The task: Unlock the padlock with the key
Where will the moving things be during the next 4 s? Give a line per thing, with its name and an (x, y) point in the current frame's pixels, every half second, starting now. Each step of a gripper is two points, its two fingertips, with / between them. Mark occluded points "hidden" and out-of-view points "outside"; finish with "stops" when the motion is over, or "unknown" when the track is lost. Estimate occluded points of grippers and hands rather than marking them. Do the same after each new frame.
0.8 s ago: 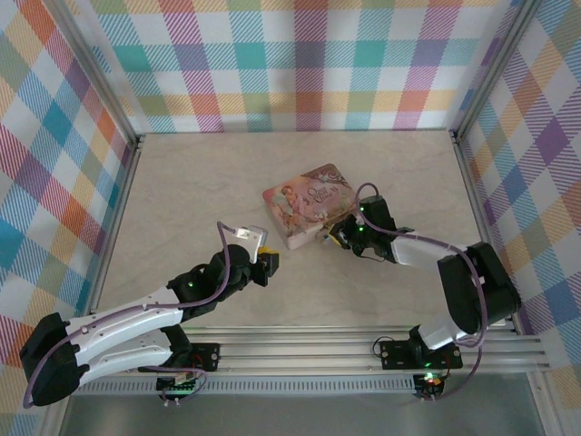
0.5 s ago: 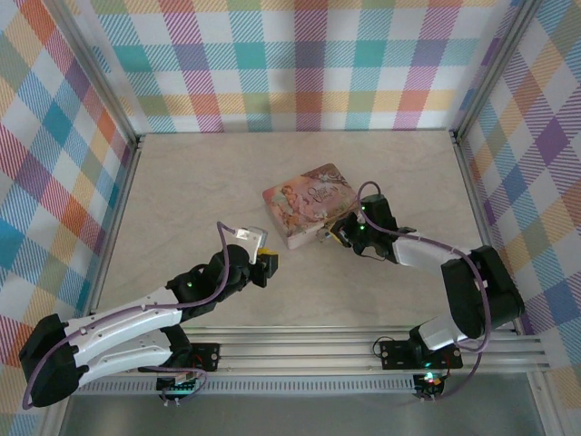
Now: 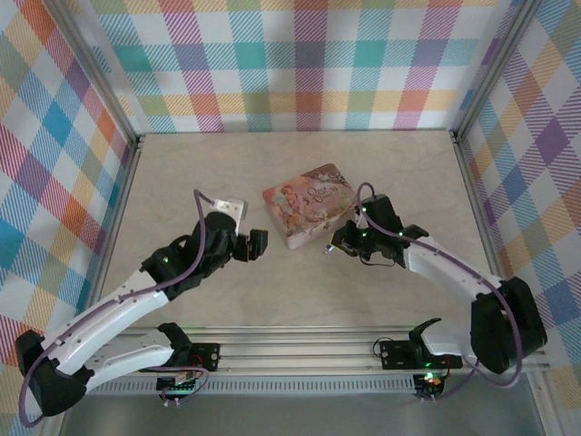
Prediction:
small blue padlock with key: (330, 246) (267, 243) (250, 241) (236, 240) stops
robot's left gripper: (233, 225)/(261, 231) (188, 232)/(226, 231) (178, 244)/(215, 241) (180, 246)/(217, 243) (179, 219)/(217, 218) (178, 217)/(212, 218) (183, 219)/(215, 218) (186, 215)/(216, 214) (187, 215)/(217, 214)
robot's right gripper: (332, 242)/(333, 243) (268, 238)/(269, 238) (232, 229)/(234, 228) (224, 219)/(238, 216) (299, 196)/(332, 188) (380, 224)/(414, 225) (394, 220)/(426, 224) (389, 213)/(420, 216) (390, 204)/(420, 207)

